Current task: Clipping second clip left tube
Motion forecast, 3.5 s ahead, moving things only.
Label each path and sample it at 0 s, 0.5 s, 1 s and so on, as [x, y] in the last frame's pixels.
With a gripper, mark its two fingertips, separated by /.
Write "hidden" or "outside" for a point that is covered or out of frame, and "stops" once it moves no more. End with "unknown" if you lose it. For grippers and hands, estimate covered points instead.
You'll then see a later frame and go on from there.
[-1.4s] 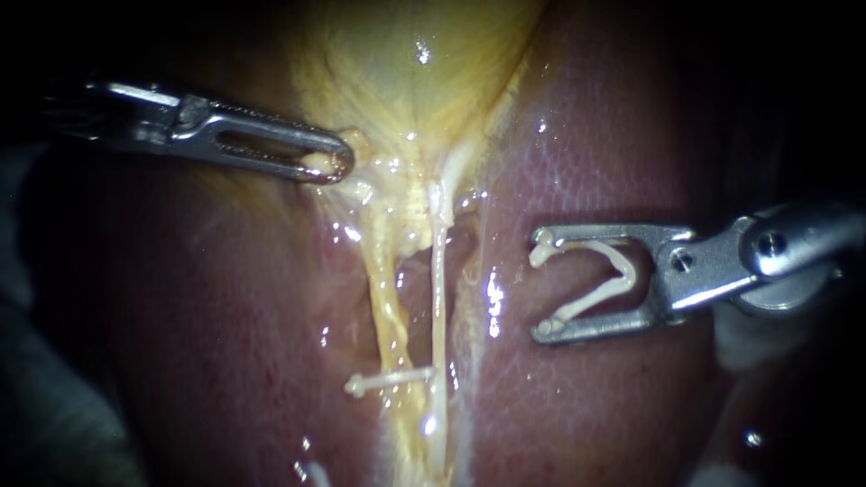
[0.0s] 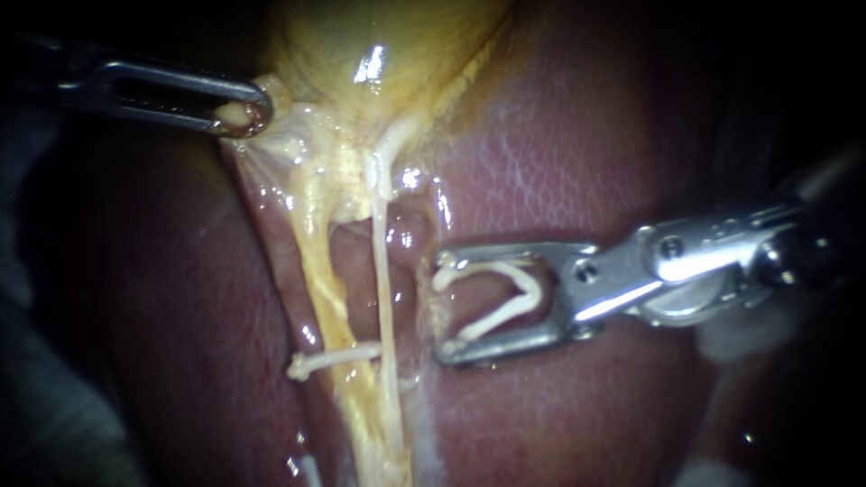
open white surgical clip: [489, 302] [410, 324] [404, 317] [391, 314] [357, 333] [326, 338] [319, 347] [315, 353]
right gripper: [436, 257]/[437, 356] [365, 287]/[363, 374] [361, 285]/[358, 362] [350, 281]/[344, 356] [314, 310]/[313, 377] [281, 313]/[283, 387] [271, 323]/[274, 394] [265, 329]/[268, 399]

